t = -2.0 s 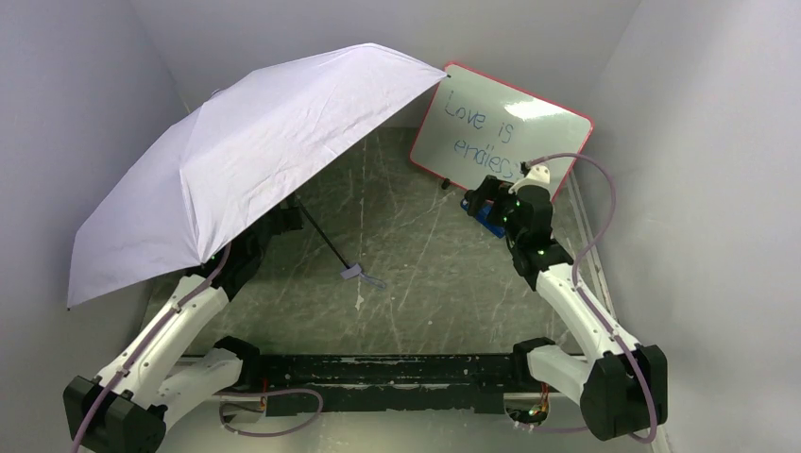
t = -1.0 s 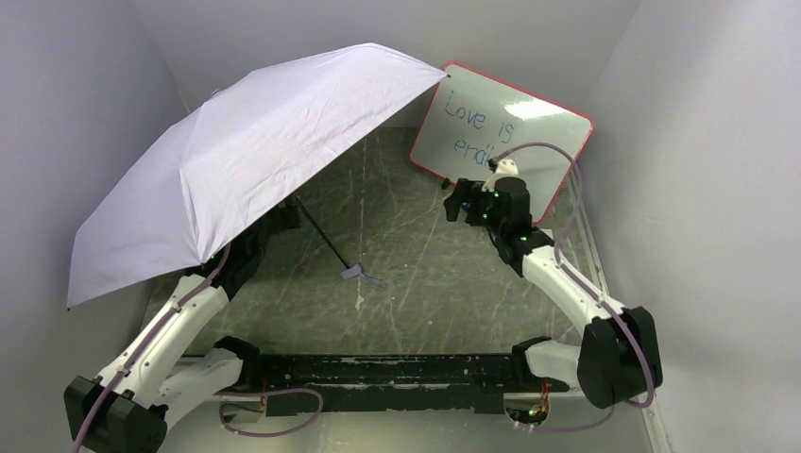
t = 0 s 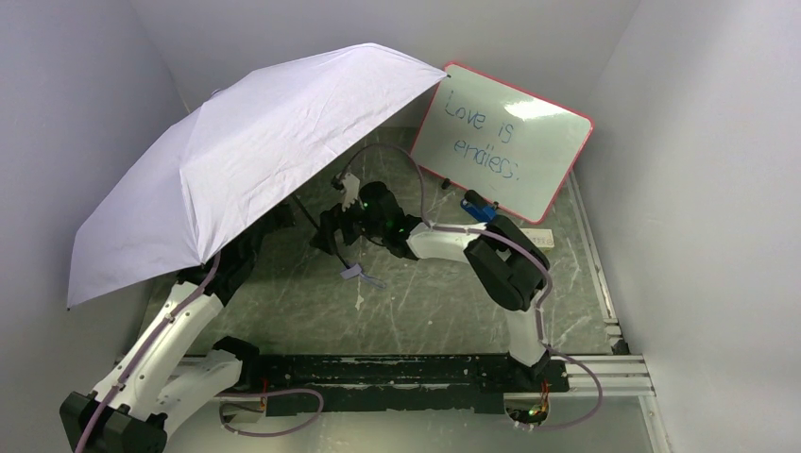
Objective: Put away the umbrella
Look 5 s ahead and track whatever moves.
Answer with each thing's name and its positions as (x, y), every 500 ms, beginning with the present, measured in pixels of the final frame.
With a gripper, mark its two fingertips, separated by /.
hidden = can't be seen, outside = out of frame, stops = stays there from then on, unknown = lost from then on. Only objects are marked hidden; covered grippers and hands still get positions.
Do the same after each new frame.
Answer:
lilac folding umbrella: (248, 165) (251, 160) (265, 145) (287, 119) (286, 125) (270, 134) (278, 120) (297, 106) (333, 103) (354, 113) (365, 118)
robot's left gripper: (248, 204)/(284, 199) (248, 204)/(284, 199) (253, 204)/(291, 199) (285, 200)/(316, 199) (320, 211)/(336, 202) (336, 190)/(343, 185) (343, 170)/(344, 170) (345, 149)/(346, 149) (359, 170)/(361, 171) (362, 176)/(363, 177) (364, 181)/(365, 182)
robot's right gripper: (311, 242)/(330, 225) (307, 240)/(312, 235) (318, 230)/(318, 229) (336, 220)/(337, 220) (333, 225)/(334, 225) (321, 232)/(322, 232) (316, 226)/(327, 215) (358, 203)/(384, 194) (365, 163)/(391, 161) (362, 140)/(386, 146) (359, 118)/(377, 126)

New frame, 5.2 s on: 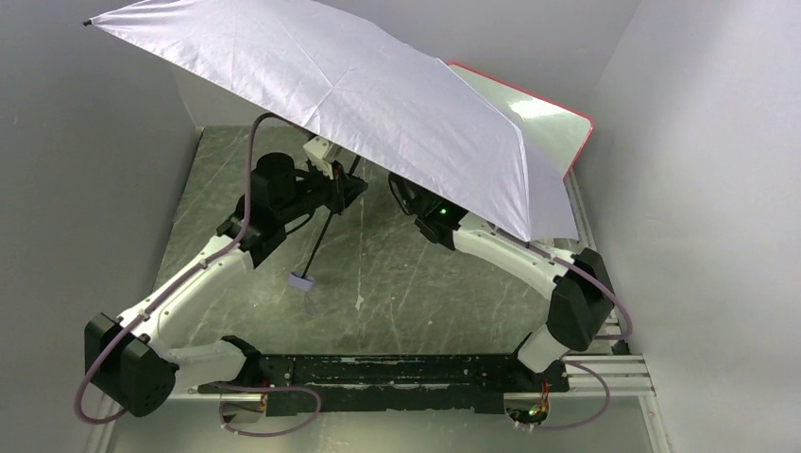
lilac folding umbrella: (368, 119) (393, 118) (382, 130) (373, 140) (373, 151) (373, 162) (364, 151) (360, 145) stops
robot's left gripper: (365, 183)/(366, 184) (363, 179)/(376, 190) (373, 181)/(386, 197) (383, 188)/(389, 197) (386, 192)/(387, 193) (386, 196)/(386, 197) (375, 195)/(376, 196) stops
robot's right gripper: (359, 117)/(370, 122) (377, 120)/(378, 120) (375, 124)/(375, 124) (370, 129)/(370, 129) (364, 132)/(365, 131) (376, 135)/(386, 133) (386, 141)/(401, 143) (379, 141)/(394, 142) (357, 150)/(376, 152) (367, 126)/(391, 130) (381, 107)/(403, 114)

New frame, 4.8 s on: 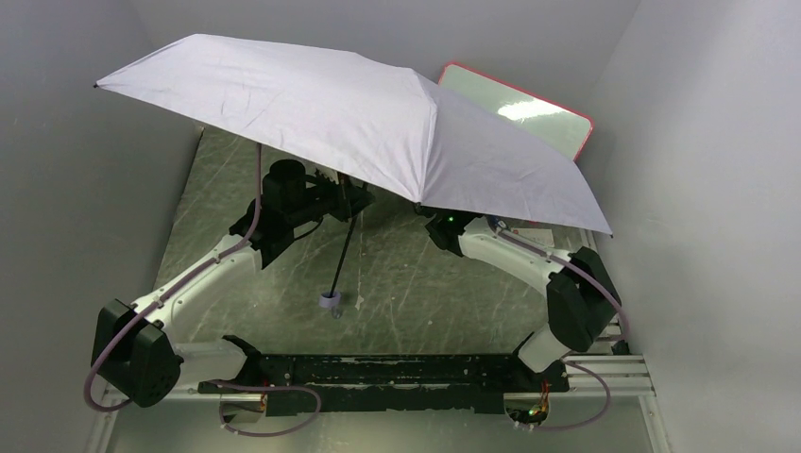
lilac folding umbrella: (363, 141) (363, 136) (363, 135) (361, 125) (365, 143) (367, 151) (369, 150) (365, 130) (389, 116) (396, 113) (392, 146)
robot's left gripper: (371, 196)/(372, 196) (371, 196)/(372, 196) (371, 195)/(372, 196) (369, 190)/(370, 190) (368, 194)/(369, 195) (367, 218)/(368, 218) (368, 211)/(373, 213) (368, 188)/(380, 196) (379, 193)/(383, 195) (381, 193)/(382, 194) (380, 225)/(380, 225)
robot's right gripper: (382, 109)/(404, 116) (384, 99)/(404, 108) (386, 88)/(401, 96) (387, 92)/(389, 94) (385, 112)/(388, 113) (380, 150)/(382, 151) (380, 146)/(383, 147) (391, 118)/(394, 120) (414, 102)/(416, 104) (411, 96)/(414, 97) (409, 151)/(412, 153)

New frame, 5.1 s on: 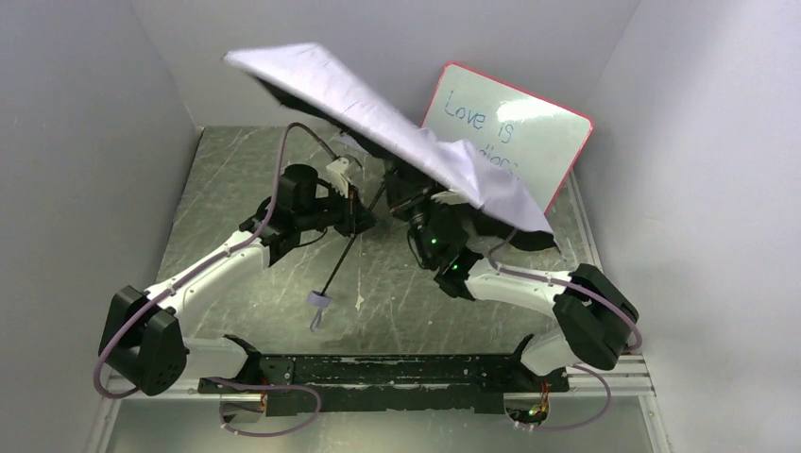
lilac folding umbrella: (390, 158) (379, 175) (384, 174) (382, 168) (381, 162) (397, 144) (415, 126) (432, 109) (389, 137) (348, 156) (330, 159)
robot's left gripper: (379, 220)/(379, 220) (378, 212)/(378, 213) (380, 203)/(381, 204) (379, 203)/(380, 204) (378, 201)/(379, 201) (376, 195)/(388, 203) (385, 198)/(391, 205) (390, 204)/(390, 204) (380, 201)/(380, 201) (347, 205)/(348, 206) (330, 220)/(330, 221)
robot's right gripper: (389, 176)/(391, 177) (380, 179)/(383, 181) (387, 154)/(401, 161) (377, 151)/(395, 161) (365, 156)/(372, 159) (390, 141)/(394, 143) (421, 95)/(425, 98) (415, 90)/(420, 92) (360, 167)/(365, 168) (328, 173)/(332, 175) (314, 191)/(317, 192)

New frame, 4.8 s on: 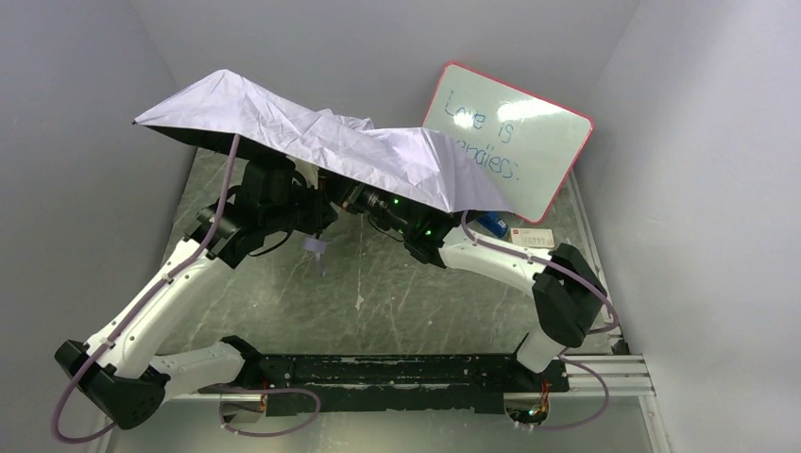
lilac folding umbrella: (328, 153) (333, 173) (345, 197) (351, 206) (351, 200) (333, 168) (306, 162) (342, 194) (365, 207) (364, 204) (371, 201)
robot's left gripper: (333, 213)/(334, 213) (329, 236)/(329, 236) (329, 259)/(329, 259) (328, 264)/(328, 264) (331, 261)/(331, 261) (328, 225)/(329, 225) (295, 225)/(295, 225) (309, 264)/(309, 265) (341, 247)/(341, 248) (342, 251)/(342, 251) (344, 241)/(344, 241)
robot's right gripper: (315, 184)/(318, 185) (314, 209)/(317, 211) (316, 232)/(319, 235) (319, 238)/(321, 241) (324, 233)/(328, 235) (313, 196)/(318, 197) (272, 197)/(277, 198) (297, 238)/(301, 241) (331, 224)/(334, 227) (345, 236)/(353, 243) (367, 264)/(380, 272)

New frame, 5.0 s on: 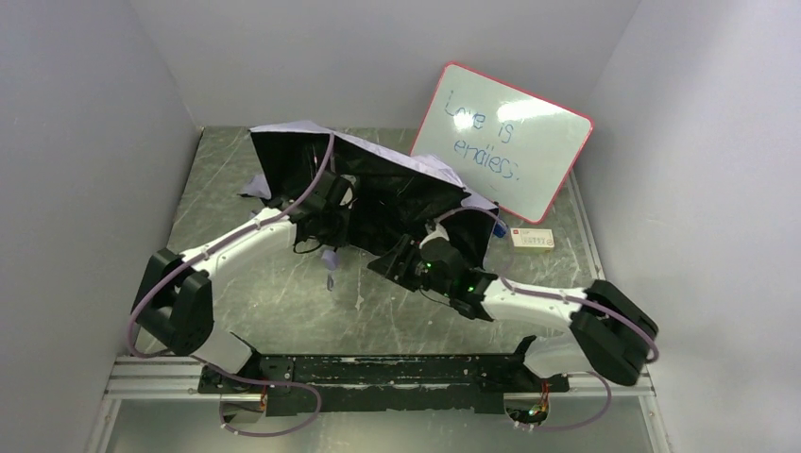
lilac folding umbrella: (372, 200) (367, 212) (369, 216) (369, 222) (369, 225) (365, 226) stops
robot's left gripper: (344, 241)/(345, 241) (327, 247)/(356, 253) (332, 236)/(351, 246) (321, 150)/(355, 159) (325, 198)/(344, 201) (366, 214)/(378, 218) (357, 185)/(377, 190) (277, 157)/(298, 158) (251, 179)/(252, 179) (236, 189)/(236, 189) (261, 202)/(261, 202)
robot's right gripper: (370, 264)/(384, 271) (408, 232)/(427, 237) (415, 192)/(437, 194) (410, 154)/(440, 157) (406, 196)/(418, 198) (379, 215)/(387, 217) (383, 192)/(401, 195) (435, 187)/(455, 191) (466, 229)/(472, 230) (474, 244)/(479, 245) (462, 253)/(465, 253)

